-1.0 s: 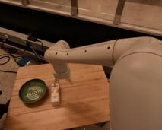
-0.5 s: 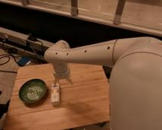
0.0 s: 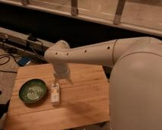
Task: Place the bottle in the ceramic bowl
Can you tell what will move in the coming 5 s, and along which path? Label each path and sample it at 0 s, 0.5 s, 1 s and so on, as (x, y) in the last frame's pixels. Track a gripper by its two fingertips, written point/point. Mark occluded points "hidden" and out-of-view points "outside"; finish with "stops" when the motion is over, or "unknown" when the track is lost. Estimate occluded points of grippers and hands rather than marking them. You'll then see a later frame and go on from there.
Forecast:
robot's right gripper: (57, 86)/(72, 84) (57, 86)/(72, 84) (57, 86)/(72, 84) (56, 84)/(72, 82) (54, 81)/(70, 79) (54, 85)/(69, 82) (54, 85)/(69, 82) (53, 86)/(66, 83) (51, 89)/(65, 86) (48, 92)/(62, 89) (49, 94)/(61, 92)

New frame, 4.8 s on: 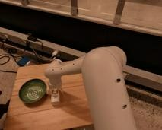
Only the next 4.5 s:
small white labeled bottle: (55, 94) (55, 94) (56, 89) (56, 81) (48, 74) (36, 80) (35, 82) (33, 86) (32, 89) (31, 91)
robot's right gripper: (48, 94)/(62, 91) (52, 93)/(58, 92) (56, 92)/(57, 91) (57, 81)/(58, 81) (49, 74)/(50, 73) (36, 79)/(37, 79) (33, 82)/(38, 80) (27, 84)/(44, 77) stops

